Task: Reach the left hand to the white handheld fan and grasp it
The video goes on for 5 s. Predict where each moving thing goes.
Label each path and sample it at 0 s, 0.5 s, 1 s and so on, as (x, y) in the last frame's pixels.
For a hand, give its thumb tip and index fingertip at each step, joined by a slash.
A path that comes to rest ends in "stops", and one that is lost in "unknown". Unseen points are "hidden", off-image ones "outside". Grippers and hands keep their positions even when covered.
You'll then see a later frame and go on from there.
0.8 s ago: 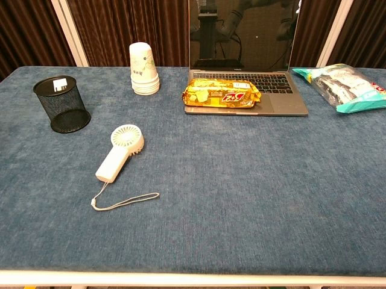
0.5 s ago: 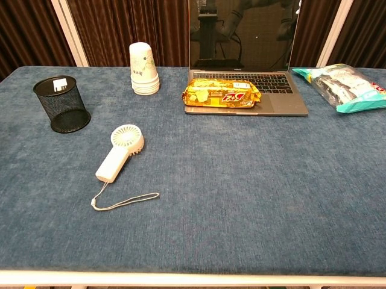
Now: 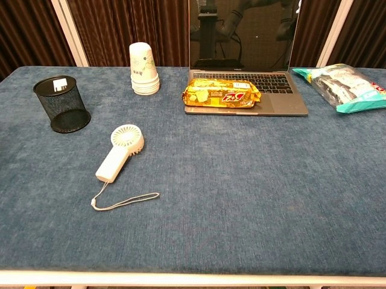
left white and black robot hand: outside outside (12, 158)/(65, 135) (58, 163)/(104, 143) (70, 163)/(114, 145) (80, 162)/(122, 145) (78, 163)/(119, 146) (76, 166)/(117, 149) (78, 168)/(119, 150) (74, 163)/(113, 149) (39, 101)/(78, 77)

